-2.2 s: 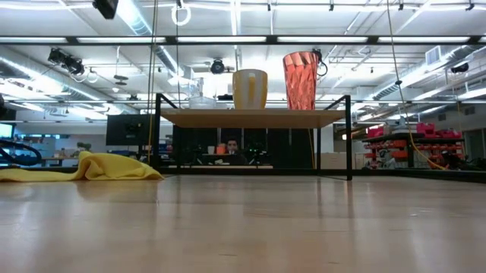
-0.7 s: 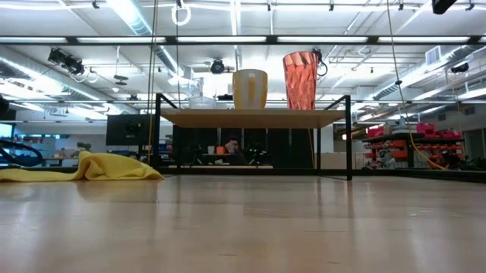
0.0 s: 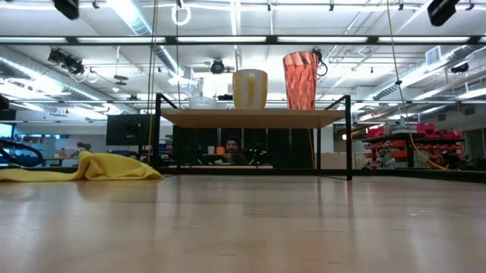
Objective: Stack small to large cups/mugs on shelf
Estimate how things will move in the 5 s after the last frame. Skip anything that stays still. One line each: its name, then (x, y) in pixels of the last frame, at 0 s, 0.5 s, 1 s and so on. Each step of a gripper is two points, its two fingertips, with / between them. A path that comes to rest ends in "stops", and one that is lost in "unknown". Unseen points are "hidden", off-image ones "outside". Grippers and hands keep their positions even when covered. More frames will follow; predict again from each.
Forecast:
robot's left gripper: outside outside (115, 13)/(103, 1) (124, 39)/(115, 29) (117, 41)/(104, 29) (117, 44)/(104, 33) (118, 55)/(107, 46) (131, 67)/(126, 60) (132, 84)/(130, 79) (131, 88)/(130, 83) (131, 87)/(130, 83)
robot's right gripper: outside outside outside (415, 16)/(414, 17) (445, 0)/(441, 2) (389, 37)/(388, 38) (373, 53)/(372, 54) (373, 54)/(372, 55) (371, 59)/(371, 60) (370, 65)/(370, 66) (370, 65)/(370, 66)

